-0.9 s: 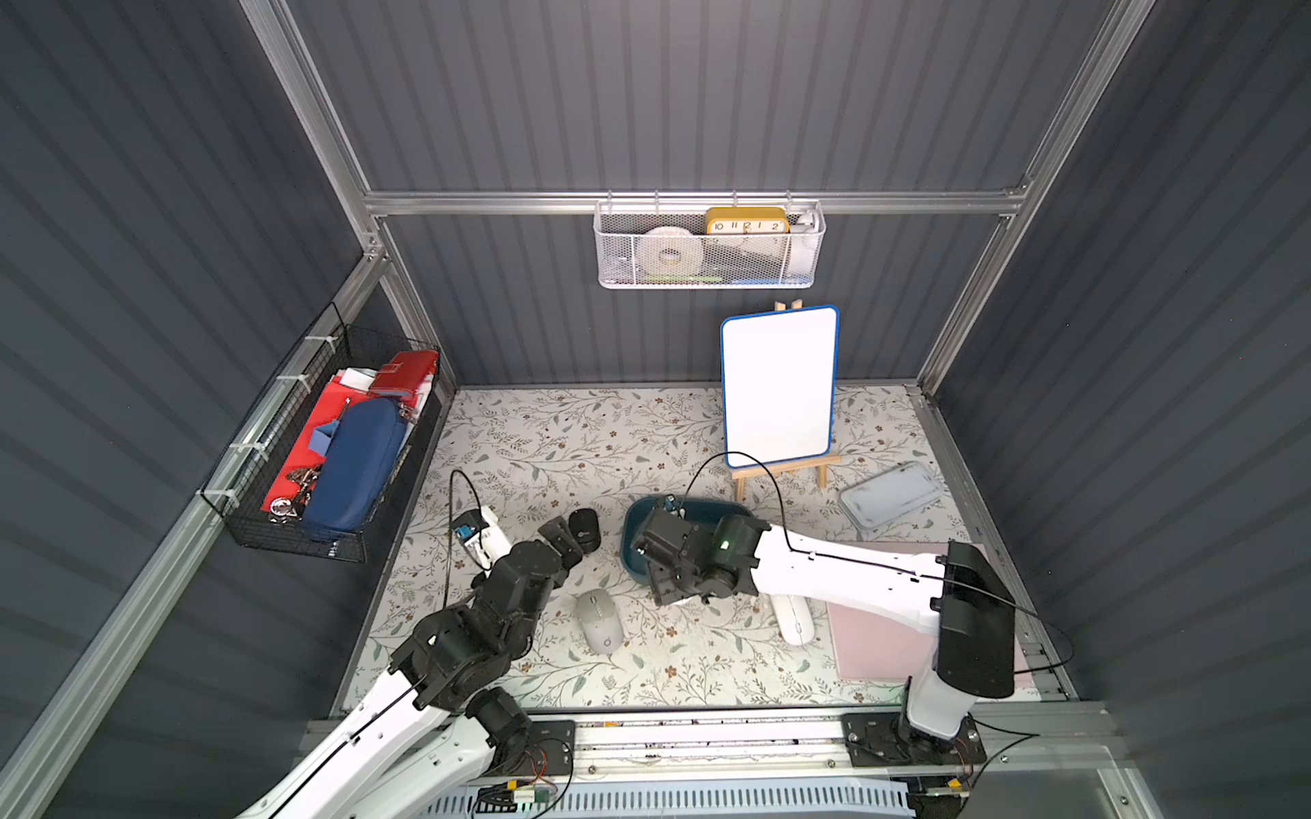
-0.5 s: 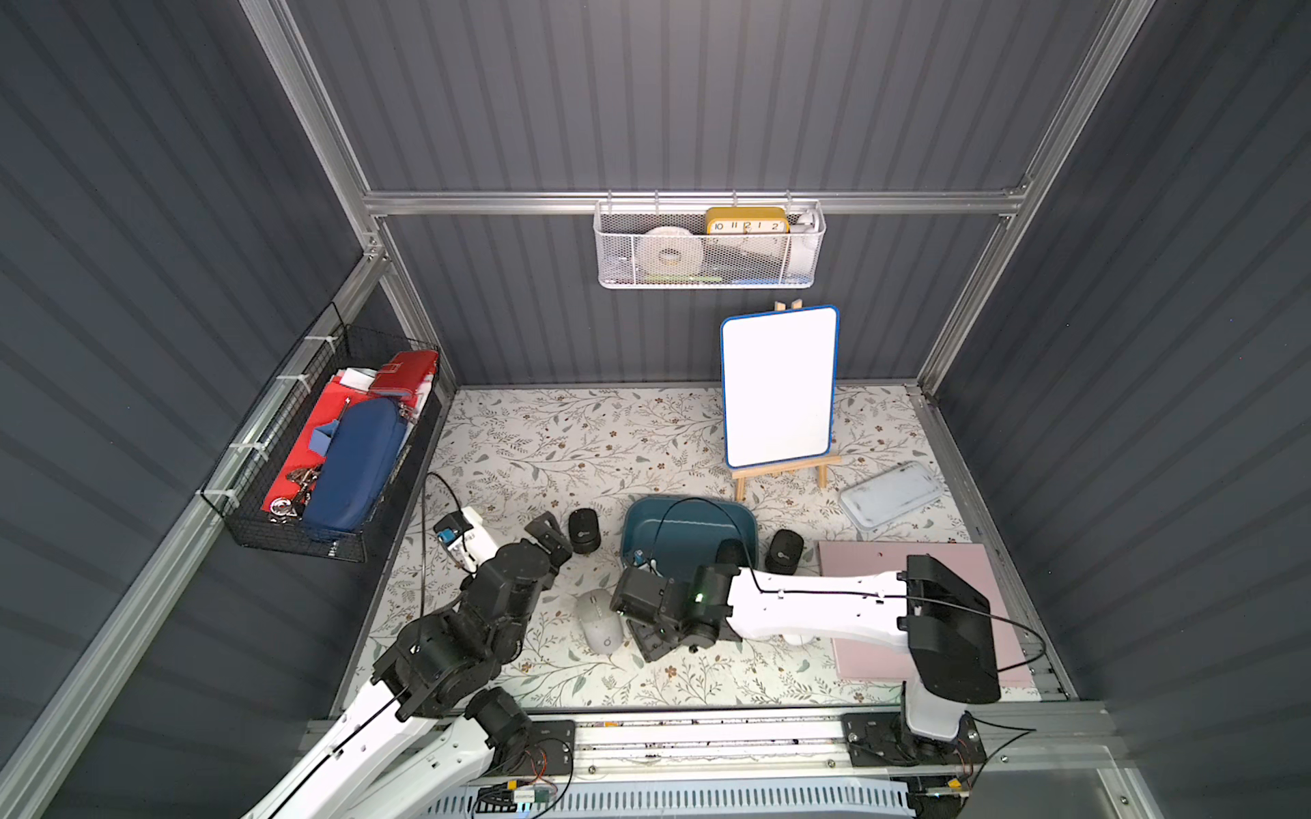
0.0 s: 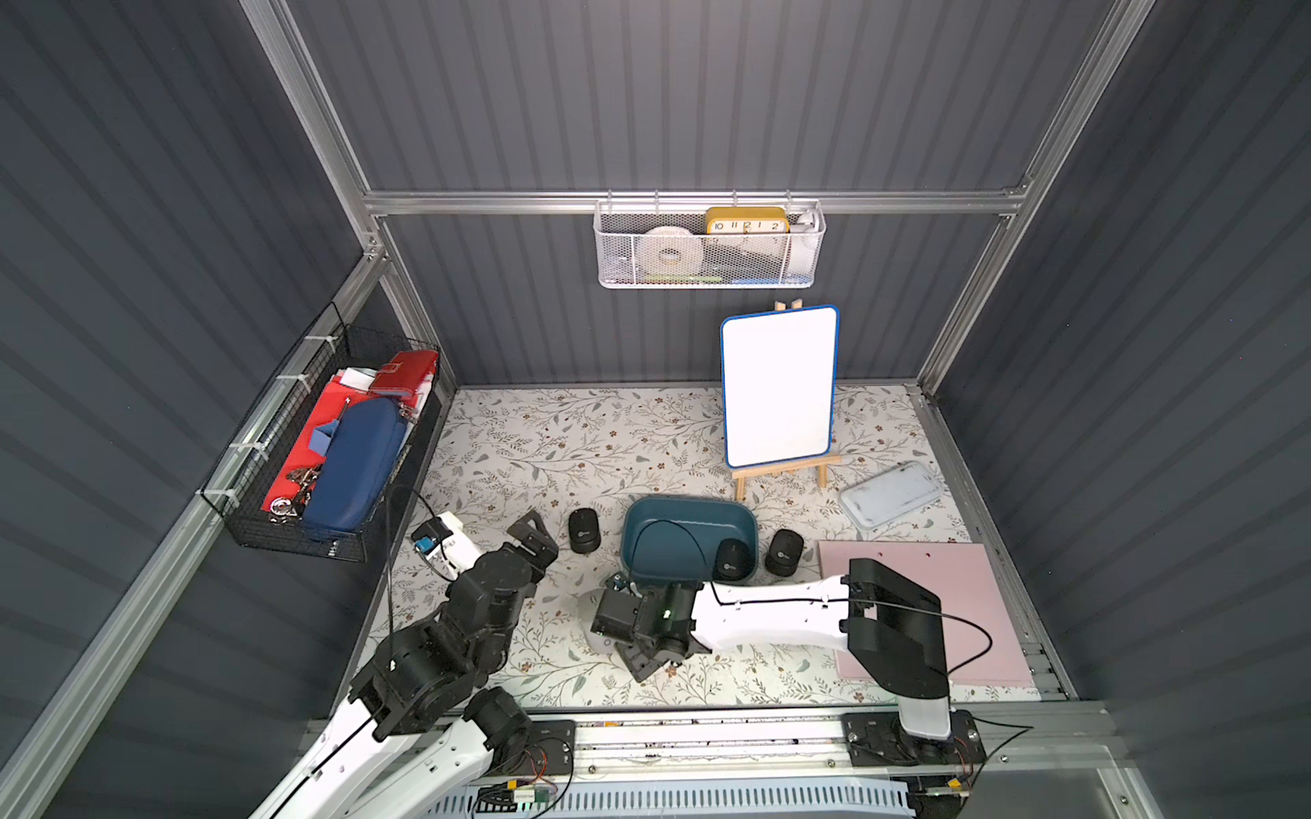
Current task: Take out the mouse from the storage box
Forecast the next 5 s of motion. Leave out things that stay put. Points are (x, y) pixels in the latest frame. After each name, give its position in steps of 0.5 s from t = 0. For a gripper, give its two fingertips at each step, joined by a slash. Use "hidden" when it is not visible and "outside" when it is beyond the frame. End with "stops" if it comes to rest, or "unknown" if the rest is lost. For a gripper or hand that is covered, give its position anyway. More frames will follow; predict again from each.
robot's left gripper: (491, 555)/(535, 514) (492, 555)/(536, 514) (498, 546)/(544, 506) (580, 503)/(632, 480) (681, 530)/(731, 533) (701, 548)/(746, 559) (703, 553)/(742, 564) (689, 545)/(737, 557) (693, 554)/(736, 565) (693, 547)/(724, 555) (694, 526)/(727, 533)
robot's right gripper: (628, 655)/(654, 631) (631, 657)/(660, 629) (638, 631)/(671, 599) (725, 558)/(768, 539) (804, 542)/(854, 541) (805, 544)/(854, 546) (804, 545)/(852, 547) (797, 548)/(845, 549) (796, 548)/(844, 549) (794, 547)/(842, 548) (807, 545)/(855, 549)

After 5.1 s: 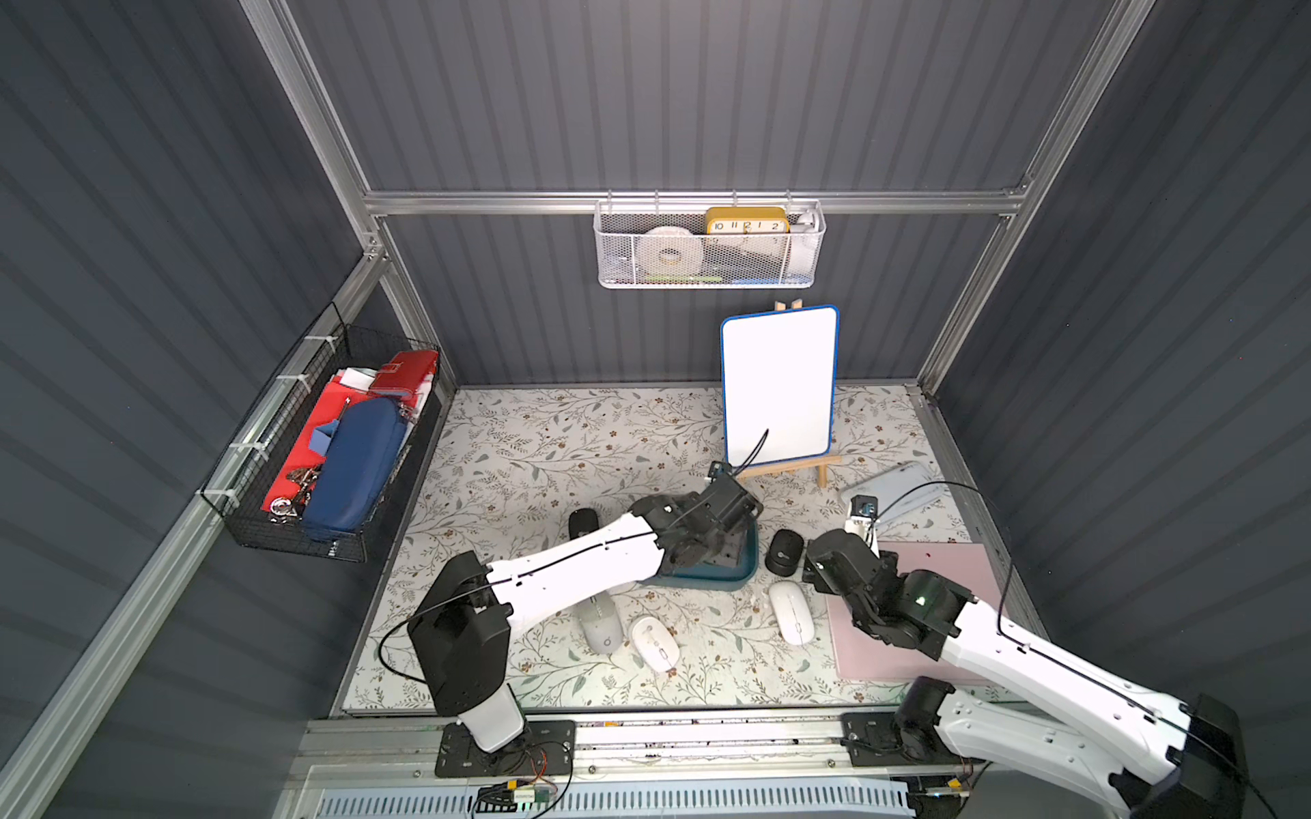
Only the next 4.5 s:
robot's left gripper: (703, 534)/(738, 543) (720, 611)/(754, 631) (709, 643)/(741, 664) (705, 639)/(747, 666) (683, 577)/(742, 595) (553, 497)/(613, 479) (463, 493)/(513, 463) (456, 506)/(505, 481) (473, 491)/(522, 474) (470, 485)/(518, 468)
robot's right gripper: (812, 544)/(862, 550) (841, 540)/(891, 551) (840, 547)/(890, 559) (840, 549)/(889, 561) (839, 550)/(889, 561) (835, 530)/(894, 541) (850, 506)/(914, 515) (868, 496)/(931, 509) (876, 498)/(931, 515) (859, 490)/(909, 500)

